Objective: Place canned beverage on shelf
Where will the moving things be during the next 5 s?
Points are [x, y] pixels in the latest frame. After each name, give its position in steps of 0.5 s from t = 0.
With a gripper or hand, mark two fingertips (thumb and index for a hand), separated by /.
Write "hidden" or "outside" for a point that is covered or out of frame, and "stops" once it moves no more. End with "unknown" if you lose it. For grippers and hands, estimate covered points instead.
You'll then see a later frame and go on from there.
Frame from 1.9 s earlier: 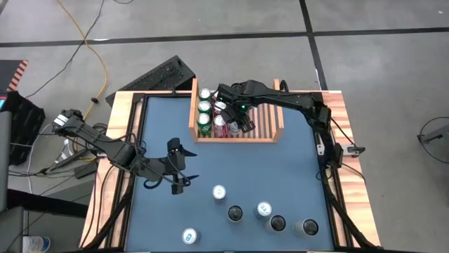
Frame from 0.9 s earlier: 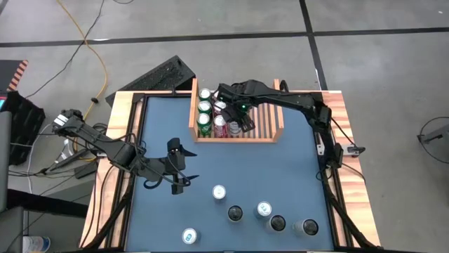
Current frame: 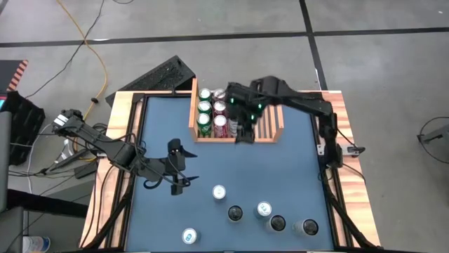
robot's right gripper: [238, 139]/[239, 129] [250, 193]/[253, 179] [271, 212]/[278, 200] [267, 212]/[273, 200] [268, 211]/[269, 197] [267, 210]/[266, 196] [264, 213]/[261, 198] [270, 213]/[266, 200] [268, 214]/[263, 201] [265, 212]/[260, 201] [261, 206]/[259, 200]

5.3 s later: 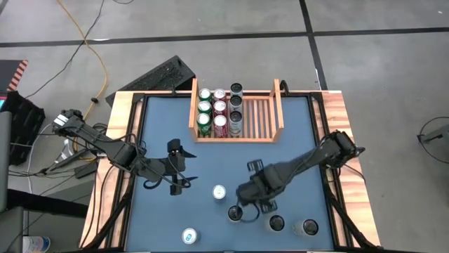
slim blue and silver can: hidden hidden [256, 105] [254, 99] [251, 98] stops
human hand: outside outside outside [287, 245]/[276, 226] [284, 241]/[272, 223] [281, 242]/[269, 223] [280, 242]/[267, 223] outside outside outside outside
robot's left gripper: [197, 157]/[198, 176] [196, 155]/[198, 174] [196, 152]/[199, 171] [196, 145]/[200, 163] [196, 143]/[200, 161] [196, 143]/[200, 161] [195, 143]/[200, 161] [195, 142]/[200, 160] [195, 143]/[200, 160] [196, 145]/[200, 163] [197, 151]/[199, 169]
robot's right gripper: [259, 190]/[257, 184] [262, 136]/[261, 130] [259, 102]/[258, 97] [252, 93]/[251, 88] [253, 95]/[252, 91] [251, 96]/[249, 92] [250, 97]/[248, 91] [246, 97]/[244, 90] [247, 96]/[245, 86] [263, 104]/[267, 95] [277, 169]/[283, 159]

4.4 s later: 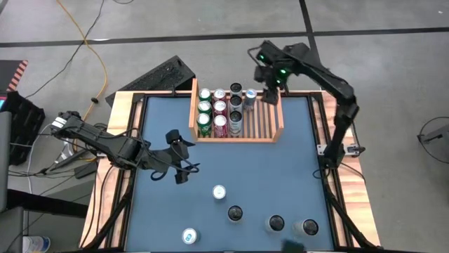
tall gray can with black top: [274, 224] [274, 224] [274, 224] hidden hidden hidden hidden hidden [261, 125] [261, 113] [263, 101]
robot's left gripper: [196, 144]/[200, 163] [197, 150]/[199, 169] [197, 153]/[199, 171] [198, 153]/[200, 172] [198, 153]/[200, 172] [198, 153]/[200, 172] [198, 153]/[200, 172] [198, 153]/[200, 172] [198, 153]/[200, 172] [198, 151]/[200, 170] [197, 146]/[200, 165]
robot's right gripper: [263, 97]/[265, 87] [274, 153]/[278, 143] [279, 210]/[286, 199] [276, 224]/[282, 213] [274, 228]/[280, 216] [274, 226]/[278, 217] [275, 223]/[278, 216] [274, 194]/[275, 187] [268, 143]/[268, 137] [268, 109]/[267, 103] [266, 99]/[265, 94]

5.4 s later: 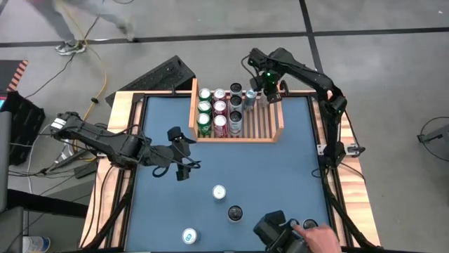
human hand: [304, 245]/[293, 226] [300, 243]/[288, 225] [300, 242]/[287, 224] [300, 241]/[287, 223] [300, 240]/[287, 222] [299, 239]/[286, 219] [299, 238]/[286, 216] [299, 243]/[289, 221] [299, 246]/[290, 223] [298, 246]/[290, 221] [298, 246]/[289, 219]
robot's right gripper: [268, 94]/[266, 89] [265, 94]/[263, 90] [264, 96]/[262, 91] [267, 95]/[265, 90] [266, 96]/[264, 91] [264, 96]/[261, 89] [265, 96]/[261, 86] [263, 96]/[261, 88] [261, 91]/[261, 86] [261, 91]/[261, 85] [260, 91]/[260, 80]

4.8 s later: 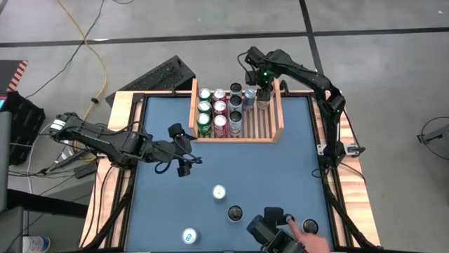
slim blue and silver can: [219, 194] [219, 194] hidden hidden hidden hidden hidden hidden hidden hidden [223, 178]
robot's left gripper: [198, 138]/[202, 156] [198, 138]/[202, 156] [198, 145]/[200, 163] [197, 152]/[198, 170] stops
robot's right gripper: [259, 94]/[260, 83] [259, 96]/[263, 85] [241, 155]/[241, 139] [229, 188]/[219, 176] [222, 197]/[210, 187] [221, 198]/[209, 189] [220, 197]/[209, 190] [217, 195]/[212, 191] [217, 192]/[213, 188] [220, 176]/[218, 173] [221, 170]/[220, 167]

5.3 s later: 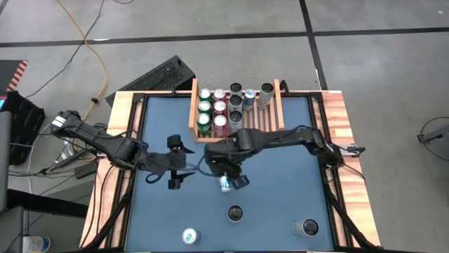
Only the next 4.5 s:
slim blue and silver can: [223, 176] [223, 175] [223, 175] [223, 175] [223, 175] [223, 175] [225, 176] [227, 178] [225, 170] [218, 157]
robot's left gripper: [195, 152]/[195, 171] [190, 158]/[187, 179] [185, 166]/[180, 187] [184, 170]/[178, 191] [184, 170]/[178, 191] [184, 166]/[180, 187] stops
robot's right gripper: [227, 174]/[224, 169] [242, 185]/[239, 178] [252, 186]/[250, 178] [245, 168]/[246, 161] [226, 165]/[227, 158] [216, 168]/[217, 157] [218, 172]/[224, 162] [222, 176]/[227, 169] [219, 165]/[222, 161] [212, 152]/[216, 148]

